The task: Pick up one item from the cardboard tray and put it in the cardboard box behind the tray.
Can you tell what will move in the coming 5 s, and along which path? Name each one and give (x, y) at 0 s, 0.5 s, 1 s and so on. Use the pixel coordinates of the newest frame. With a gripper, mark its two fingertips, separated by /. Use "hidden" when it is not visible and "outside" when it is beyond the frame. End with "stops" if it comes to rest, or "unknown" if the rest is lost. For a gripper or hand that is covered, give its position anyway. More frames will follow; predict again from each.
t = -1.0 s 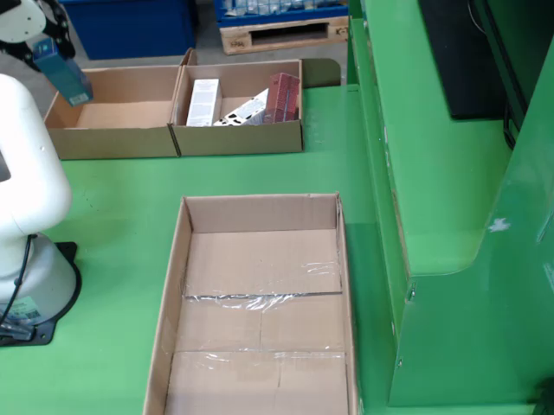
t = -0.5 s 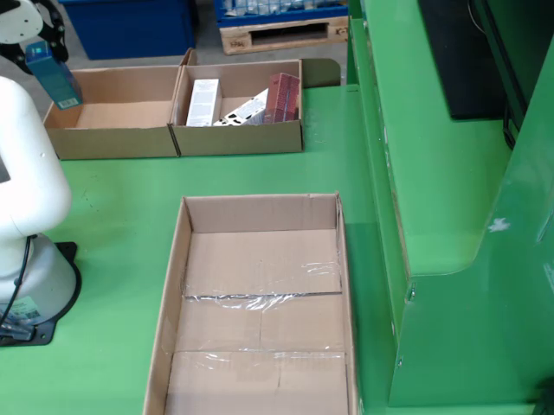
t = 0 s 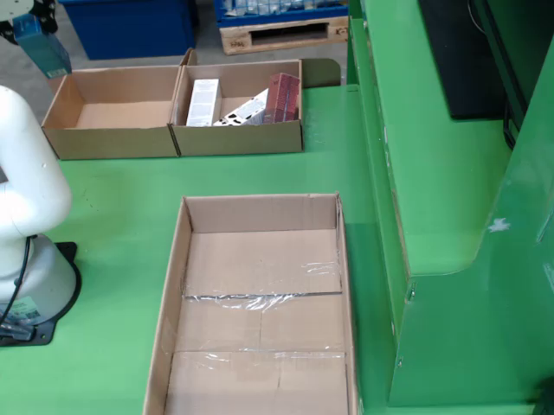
small blue carton: (42, 47) (46, 50) (54, 66) (69, 103) (72, 110) (74, 112) (74, 112) (74, 112) (123, 113) stops
robot's right gripper: (26, 47)/(53, 39) (26, 42)/(52, 34) (37, 67)/(62, 59) (51, 105)/(76, 97) (55, 115)/(80, 108) (55, 115)/(80, 108) (55, 115)/(80, 107) (42, 115)/(89, 101) (29, 113)/(93, 93) stops

